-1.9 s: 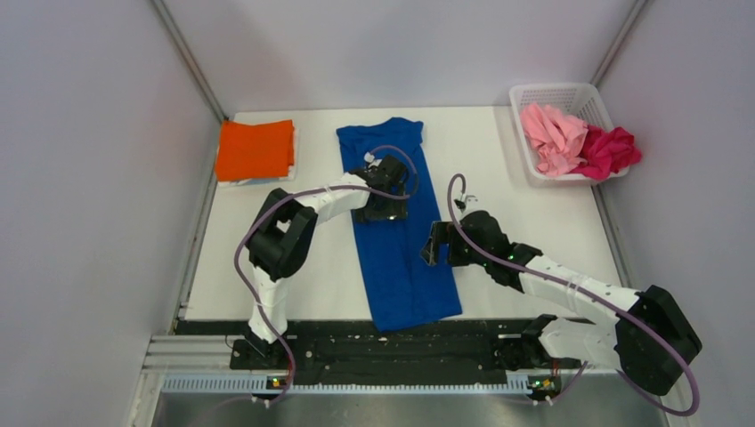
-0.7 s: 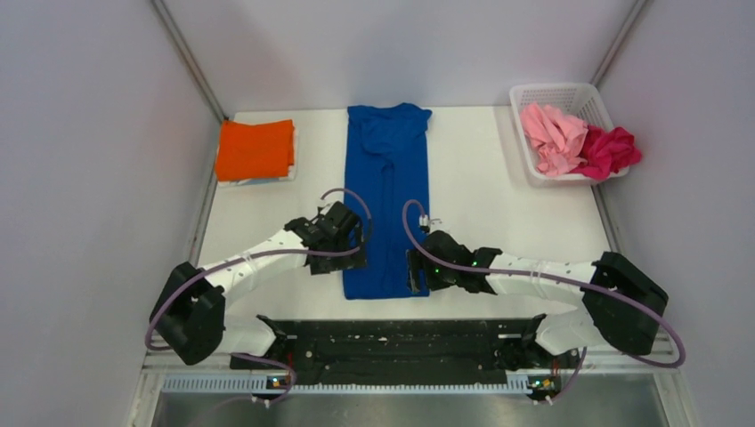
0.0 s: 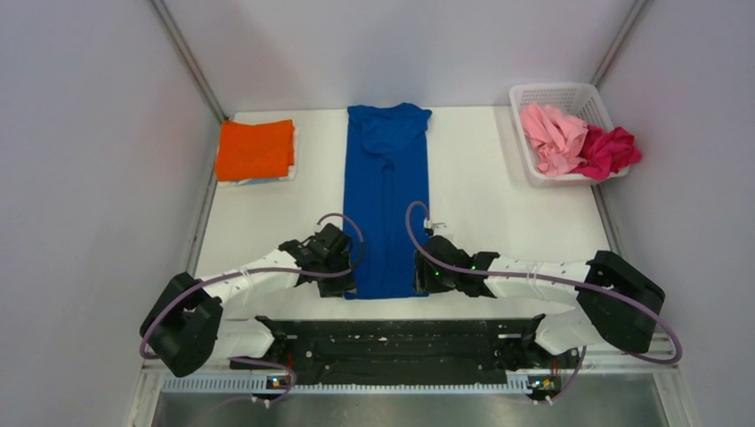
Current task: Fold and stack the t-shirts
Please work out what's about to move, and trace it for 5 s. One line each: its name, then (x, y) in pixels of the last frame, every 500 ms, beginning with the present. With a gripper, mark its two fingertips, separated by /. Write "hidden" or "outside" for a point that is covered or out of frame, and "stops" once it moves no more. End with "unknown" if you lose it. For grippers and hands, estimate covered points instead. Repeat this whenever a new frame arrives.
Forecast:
blue printed t-shirt: (387, 202) (388, 202) (389, 208) (390, 207) (390, 190) (390, 180) stops
robot's left gripper: (342, 295)/(356, 291) (353, 292)/(353, 292) (346, 298)/(346, 298) (353, 301)/(353, 301) (356, 230)/(356, 230) (358, 191)/(358, 191) (354, 182)/(354, 182) (354, 181)/(354, 181) (351, 178)/(351, 178) (338, 173)/(362, 164) (326, 199)/(353, 187)
robot's right gripper: (414, 285)/(428, 283) (427, 289)/(427, 289) (434, 297)/(434, 297) (425, 297)/(425, 297) (419, 238)/(419, 238) (427, 194)/(427, 194) (428, 184)/(428, 184) (428, 186)/(428, 186) (425, 182)/(425, 182) (417, 171)/(435, 173) (401, 188)/(427, 187)

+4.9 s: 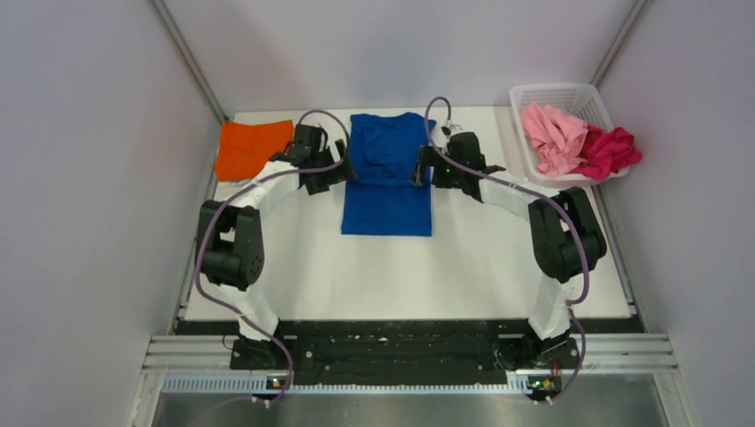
blue printed t-shirt: (389, 176) (389, 176) (389, 176) (389, 176) (389, 176) (389, 176) (388, 186) (387, 196) (386, 223) (385, 241) (386, 239)
robot's left gripper: (330, 188)/(356, 177) (319, 227)/(346, 212) (323, 234)/(347, 220) (335, 235)/(347, 227) (349, 230)/(349, 230) (350, 230)/(350, 230) (350, 230)/(350, 230) (342, 248)/(342, 248) (321, 244)/(321, 244) (326, 220)/(326, 220) (339, 196)/(339, 196)
robot's right gripper: (408, 179)/(435, 180) (374, 193)/(399, 188) (371, 163)/(398, 159) (421, 177)/(447, 180) (426, 194)/(450, 200) (421, 226)/(435, 228) (423, 231)/(428, 232) (422, 251)/(422, 251) (410, 278)/(410, 278) (420, 259)/(420, 259) (430, 230)/(431, 230)

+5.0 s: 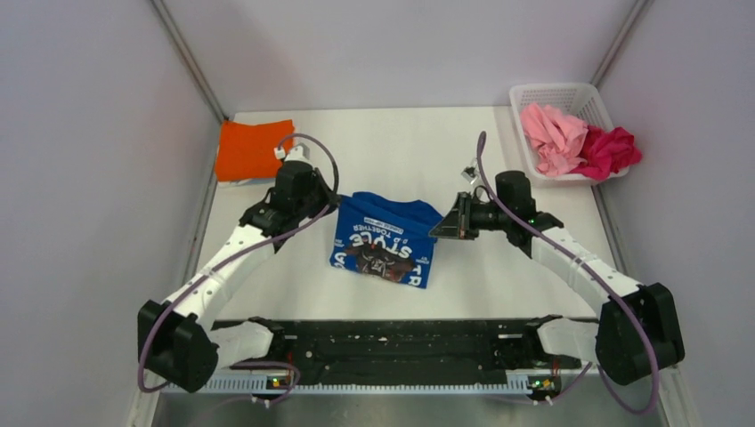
blue printed t-shirt: (386, 239) (388, 232) (389, 230) (389, 230) (394, 227) (397, 225) (401, 225) (410, 224) (367, 186) (317, 142) (286, 117)
robot's left gripper: (339, 198)/(339, 198) (347, 183)/(347, 183) (338, 185)/(360, 176) (333, 205)/(359, 196) (332, 213)/(361, 203) (341, 220)/(368, 210) (353, 221)/(377, 214) (382, 209)/(382, 209) (338, 167)/(338, 167) (296, 121)/(297, 121) (274, 98)/(275, 99)
robot's right gripper: (430, 233)/(430, 233) (436, 213)/(436, 213) (428, 192)/(447, 201) (419, 194)/(439, 200) (408, 209)/(428, 218) (411, 206)/(429, 213) (425, 178)/(446, 180) (458, 193)/(485, 197) (470, 194)/(500, 200) (476, 193)/(507, 201) (478, 195)/(509, 203)

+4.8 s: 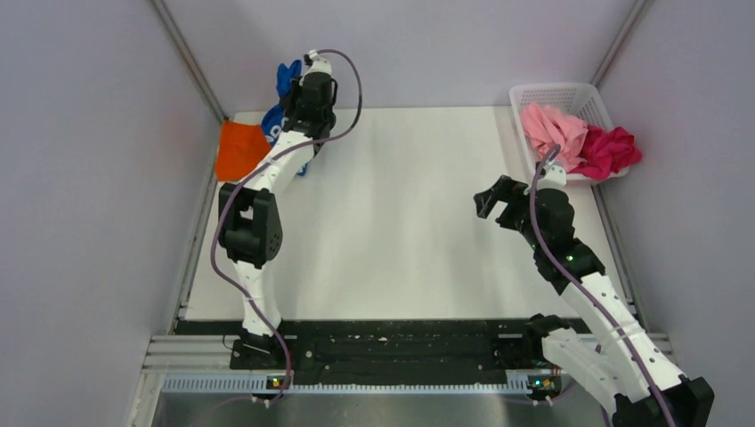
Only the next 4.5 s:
blue printed t-shirt: (291, 119) (279, 114) (268, 113) (264, 121) (261, 138) (255, 144) (249, 142) stops
robot's left gripper: (283, 102)/(283, 102) (270, 96)/(270, 96) (259, 86)/(259, 86) (257, 97)/(257, 97) (244, 109)/(244, 109) (233, 129)/(238, 128) (220, 124)/(251, 119) (250, 123)/(280, 112) (321, 190)/(350, 184) (305, 208)/(334, 199)
robot's right gripper: (478, 195)/(509, 203) (477, 196)/(509, 204) (477, 196)/(509, 205) (477, 197)/(508, 205) (476, 198)/(508, 207) (475, 200)/(507, 209) (476, 200)/(508, 209) (478, 201)/(510, 210) (481, 214)/(512, 224) (484, 222)/(515, 234)

